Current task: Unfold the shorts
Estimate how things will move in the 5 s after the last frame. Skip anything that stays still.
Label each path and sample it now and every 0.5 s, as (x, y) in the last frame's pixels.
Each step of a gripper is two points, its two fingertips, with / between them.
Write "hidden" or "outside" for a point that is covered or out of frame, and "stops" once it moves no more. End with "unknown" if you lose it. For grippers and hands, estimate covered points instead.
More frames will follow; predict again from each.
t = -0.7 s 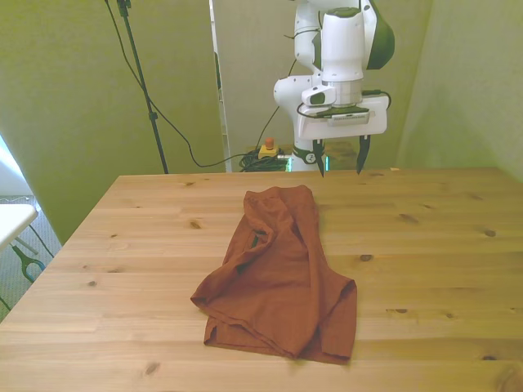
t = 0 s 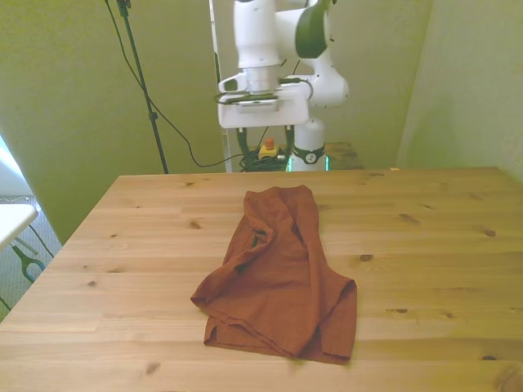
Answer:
rust-brown shorts: (282, 282) (282, 282) (282, 282) (282, 282) (283, 282) (284, 281) (284, 280) (286, 279) (291, 277) stops
gripper: (241, 164)/(273, 163) (227, 189)/(253, 181) (245, 200)/(270, 188) (250, 199)/(271, 188) (256, 196)/(266, 191) (261, 191)/(261, 191) (272, 184)/(272, 184) (309, 170)/(309, 170) (350, 168)/(350, 168) (362, 170)/(370, 164) (285, 204)/(311, 200)

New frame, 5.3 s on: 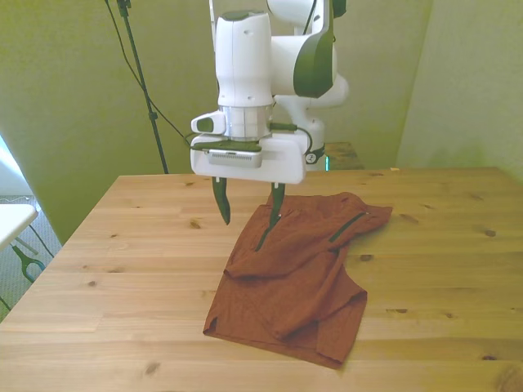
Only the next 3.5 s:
rust-brown shorts: (294, 276) (294, 276) (294, 276) (294, 276) (294, 276) (297, 275) (305, 274) (316, 275)
gripper: (228, 222)/(264, 228) (216, 245)/(247, 265) (224, 259)/(255, 278) (230, 263)/(249, 274) (237, 267)/(241, 269) (277, 261)/(277, 261) (358, 274)/(358, 274) (428, 296)/(428, 296)

